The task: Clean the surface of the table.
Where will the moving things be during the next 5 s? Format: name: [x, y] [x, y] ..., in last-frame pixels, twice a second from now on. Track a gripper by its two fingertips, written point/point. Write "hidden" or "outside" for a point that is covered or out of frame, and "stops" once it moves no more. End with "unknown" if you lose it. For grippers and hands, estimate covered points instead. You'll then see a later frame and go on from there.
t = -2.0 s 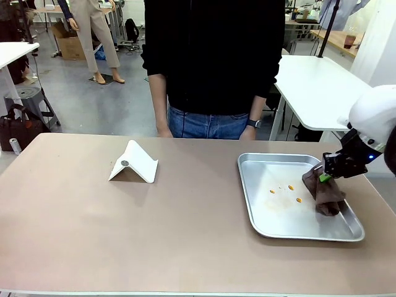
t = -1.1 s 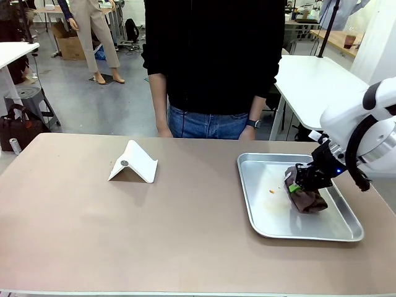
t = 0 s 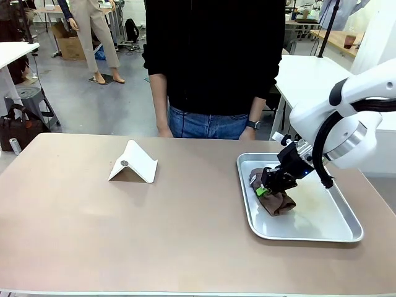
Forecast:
brown cloth: [272, 192] [278, 191] [296, 189] [309, 188] [305, 181] [327, 168] [360, 156] [369, 152] [367, 153] [367, 153] [360, 152]
robot's right gripper: [260, 195]/[258, 194] [265, 193]/[263, 192] [285, 189]/[283, 188] [303, 189]/[301, 188] [302, 173]/[301, 171] [333, 154]/[334, 151] [375, 139]/[377, 135] [382, 138]/[384, 135] [380, 140]/[382, 136] stops

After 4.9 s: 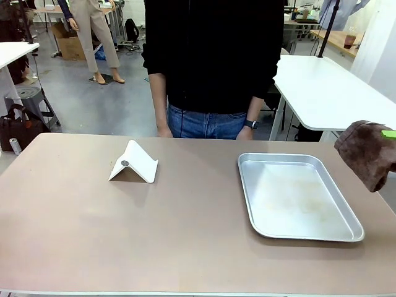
brown cloth: [367, 153] [332, 145] [266, 144] [232, 150] [220, 161] [213, 170] [209, 177] [206, 182] stops
pink lint roller with black handle: hidden [1, 139] [77, 137] [115, 139] [126, 143] [132, 147] [133, 150] [132, 150] [131, 150] [134, 152] [136, 155]
robot's left gripper: outside outside [37, 125]/[40, 133] [110, 134]/[108, 139] [114, 137]/[112, 142] [117, 139]/[114, 144] [124, 151]/[120, 155] [119, 136]/[115, 141] [120, 139]/[115, 142] [126, 141]/[121, 145] [128, 142]/[123, 146]
robot's right gripper: [380, 140]/[382, 136] [337, 133]/[338, 130] [264, 132]/[263, 128] [221, 143]/[220, 140] [216, 157]/[215, 155] [214, 158]/[213, 156] [212, 168]/[211, 166] [206, 173]/[205, 171] [202, 175]/[201, 173] [204, 175]/[204, 172] [207, 173]/[206, 171]

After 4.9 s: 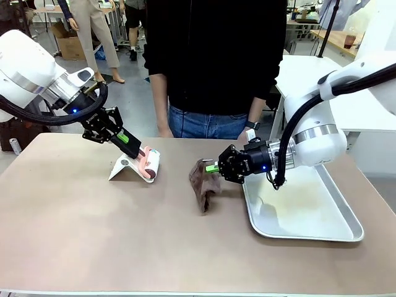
brown cloth: [205, 183] [205, 183] [205, 184] [205, 186] [210, 189] [221, 191] stops
robot's left gripper: [128, 143]/[123, 146] [129, 143]/[124, 146] [129, 143]/[124, 147] [133, 137]/[113, 151] [130, 138]/[113, 149] [126, 130]/[105, 144] [103, 124]/[83, 142] [63, 131]/[55, 156] outside/[13, 172] outside outside
robot's right gripper: [207, 173]/[206, 171] [208, 173]/[207, 171] [208, 173]/[207, 171] [214, 183]/[207, 162] [219, 183]/[209, 164] [231, 179]/[212, 164] [243, 165]/[223, 149] [254, 171]/[241, 148] [290, 174]/[294, 144] [327, 184]/[342, 154] [324, 185]/[339, 155]

